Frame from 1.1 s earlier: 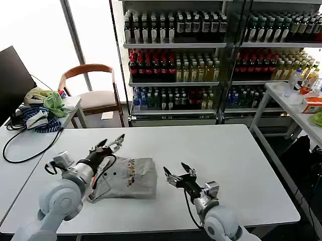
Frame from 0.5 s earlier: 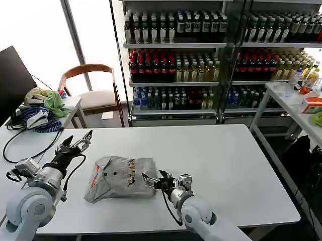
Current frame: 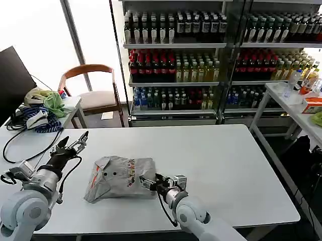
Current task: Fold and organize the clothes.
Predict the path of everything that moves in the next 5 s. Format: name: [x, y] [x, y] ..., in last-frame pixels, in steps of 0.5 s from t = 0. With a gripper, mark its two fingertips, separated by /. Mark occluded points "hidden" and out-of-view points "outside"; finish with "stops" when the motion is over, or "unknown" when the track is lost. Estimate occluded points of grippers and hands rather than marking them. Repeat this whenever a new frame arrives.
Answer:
folded gray polo shirt: [122, 178] [120, 179] [125, 178] [140, 177] [150, 176] stops
robot's left gripper: [69, 135]/[86, 131] [68, 137]/[84, 132] [68, 138]/[84, 133] [72, 139]/[88, 134] [74, 141]/[91, 136] [75, 140]/[91, 136] [72, 141]/[89, 136] [73, 141]/[90, 137] [73, 141]/[89, 136] [72, 141]/[88, 137] [70, 147]/[88, 144]
robot's right gripper: [144, 179]/[150, 178] [143, 180]/[143, 180] [147, 177]/[147, 177] [167, 174]/[167, 174] [173, 174]/[187, 170] [172, 161]/[188, 156] [153, 163]/[167, 156] [152, 171]/[165, 161] [154, 170]/[166, 160] [149, 155]/[163, 147] [170, 147]/[187, 140]

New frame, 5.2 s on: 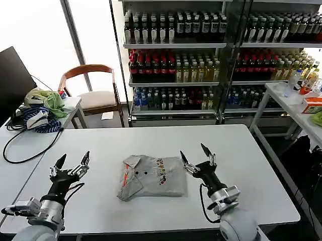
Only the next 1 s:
robot's left gripper: [68, 153]/[87, 150] [66, 158]/[87, 156] [74, 163]/[95, 162]
robot's right gripper: [179, 150]/[197, 144] [199, 162]/[216, 158] [204, 174]/[222, 170]

